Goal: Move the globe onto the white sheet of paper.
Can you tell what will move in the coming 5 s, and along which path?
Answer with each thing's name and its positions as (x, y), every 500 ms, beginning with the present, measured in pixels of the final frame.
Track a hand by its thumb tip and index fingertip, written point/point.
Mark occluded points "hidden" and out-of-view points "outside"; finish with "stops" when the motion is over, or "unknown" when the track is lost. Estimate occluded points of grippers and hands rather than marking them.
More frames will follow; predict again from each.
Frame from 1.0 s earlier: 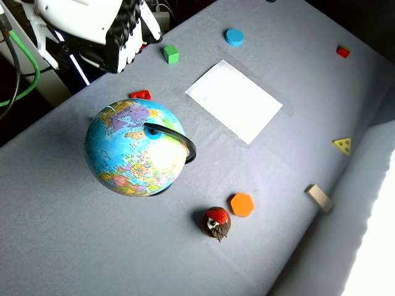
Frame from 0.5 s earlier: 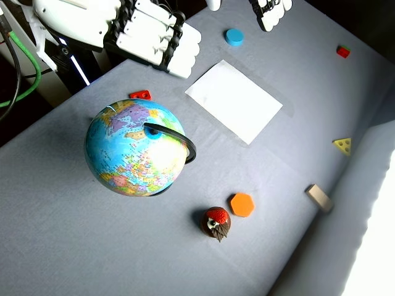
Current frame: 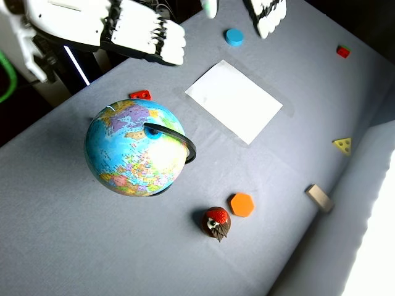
globe on black stand: (139, 148) (139, 148) (139, 148) (139, 148) (139, 148) (146, 146) (157, 143) (177, 134) (181, 132) (188, 131) (192, 121)
left robot hand: (152, 18)/(183, 31) (107, 41)/(139, 47) (73, 82)/(110, 83) (72, 115)/(114, 123) (70, 148)/(118, 163) (76, 154)/(125, 170) (86, 151)/(135, 165) (103, 141)/(153, 153) (110, 145)/(161, 156) (123, 144)/(171, 155) (126, 137)/(175, 147)
right robot hand: (211, 17)/(264, 37) (197, 41)/(243, 65) (177, 55)/(218, 75) (181, 60)/(222, 79) (186, 66)/(225, 83) (186, 70)/(224, 88) (186, 73)/(222, 91) (186, 71)/(221, 89) stops

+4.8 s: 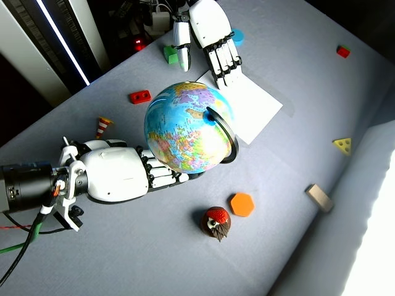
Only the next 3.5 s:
globe on black stand: (191, 130) (193, 107) (214, 95) (234, 84) (245, 77) (249, 73) stops
left robot hand: (125, 144)/(173, 154) (128, 126)/(178, 135) (152, 115)/(197, 122) (173, 103)/(212, 111) (187, 94)/(221, 102) (191, 89)/(224, 98) (184, 88)/(219, 99) (149, 86)/(195, 111)
right robot hand: (186, 70)/(222, 88) (183, 69)/(220, 88) (182, 68)/(217, 86) (180, 67)/(215, 85) (180, 65)/(214, 83) (181, 64)/(216, 82) (175, 63)/(212, 81) (153, 60)/(192, 84)

